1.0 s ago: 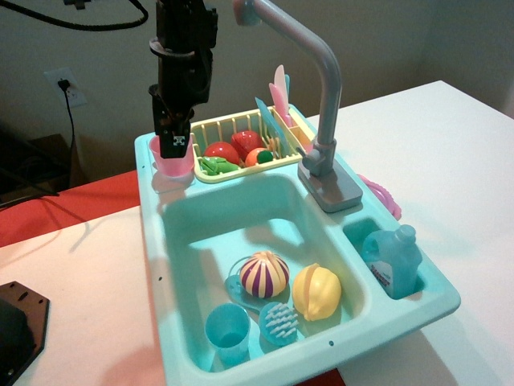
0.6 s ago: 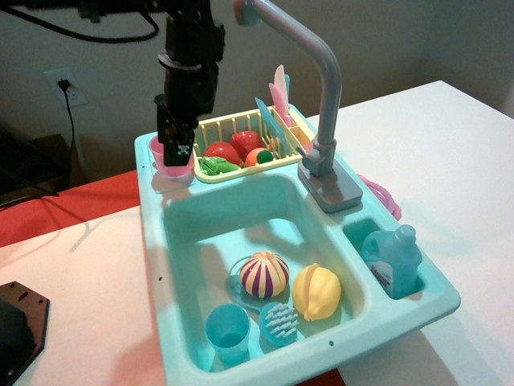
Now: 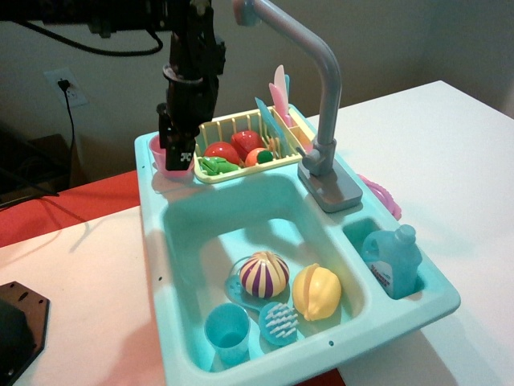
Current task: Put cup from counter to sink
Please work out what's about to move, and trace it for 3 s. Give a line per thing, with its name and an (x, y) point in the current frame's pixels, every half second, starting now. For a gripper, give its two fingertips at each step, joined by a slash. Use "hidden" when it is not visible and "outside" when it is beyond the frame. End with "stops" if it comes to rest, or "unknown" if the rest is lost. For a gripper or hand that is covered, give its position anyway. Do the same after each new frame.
pink plastic cup: (172, 155) (172, 154) (170, 147) (198, 120) (232, 154) (243, 182) (249, 205)
black robot gripper: (177, 170)/(173, 150) (177, 172)/(174, 158) (173, 165)/(172, 158) (204, 137)/(202, 130) (239, 175)/(236, 168) (249, 205)/(247, 198) (255, 228)/(253, 221)

